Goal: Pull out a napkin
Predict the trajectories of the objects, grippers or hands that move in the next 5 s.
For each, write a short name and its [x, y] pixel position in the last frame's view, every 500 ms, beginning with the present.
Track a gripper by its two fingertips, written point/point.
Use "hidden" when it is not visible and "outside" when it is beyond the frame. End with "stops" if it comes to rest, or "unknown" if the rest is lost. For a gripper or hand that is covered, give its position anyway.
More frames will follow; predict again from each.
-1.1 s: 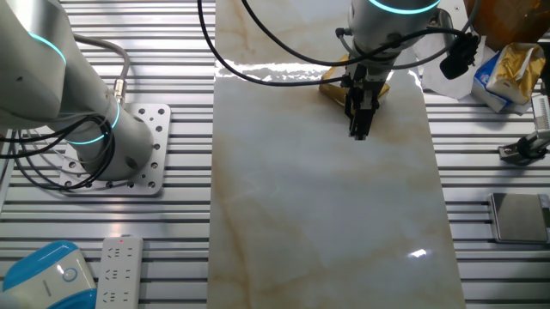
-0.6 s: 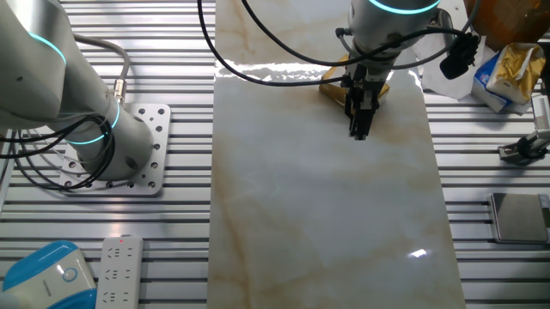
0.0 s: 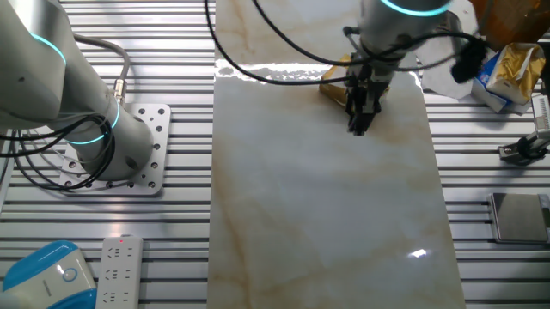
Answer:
gold tissue pack: [354, 88] [354, 88] [354, 88] [354, 88] [354, 88] [354, 88] [354, 88] [354, 88] [354, 88] [354, 88] [350, 106]
white napkin: [352, 81] [352, 81] [352, 81] [352, 81] [352, 81] [352, 81] [352, 81] [352, 81] [352, 81] [352, 81] [351, 99]
gripper: [350, 92]/[353, 130] [353, 103]/[352, 116] [356, 97]/[353, 108] [357, 86]/[353, 103] [352, 67]/[349, 81] [355, 75]/[351, 90] [373, 63]/[370, 79] [363, 71]/[360, 87] [358, 70]/[354, 85] [356, 75]/[355, 80] [359, 84]/[359, 84]

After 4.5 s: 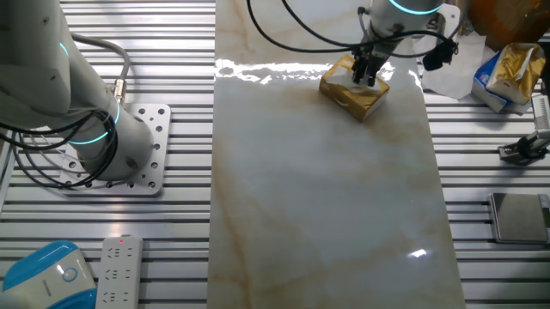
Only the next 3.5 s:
gold tissue pack: [354, 88] [350, 106] [345, 125] [343, 136] stops
white napkin: [352, 81] [351, 99] [350, 117] [349, 128] [347, 126] [344, 142] [341, 163] [339, 176]
gripper: [357, 75]/[355, 81] [359, 79]/[359, 79] [355, 97]/[355, 97] [347, 106]/[347, 106] [347, 106]/[347, 106] [345, 115]/[345, 115] [338, 147]/[338, 147] [337, 143]/[338, 152]

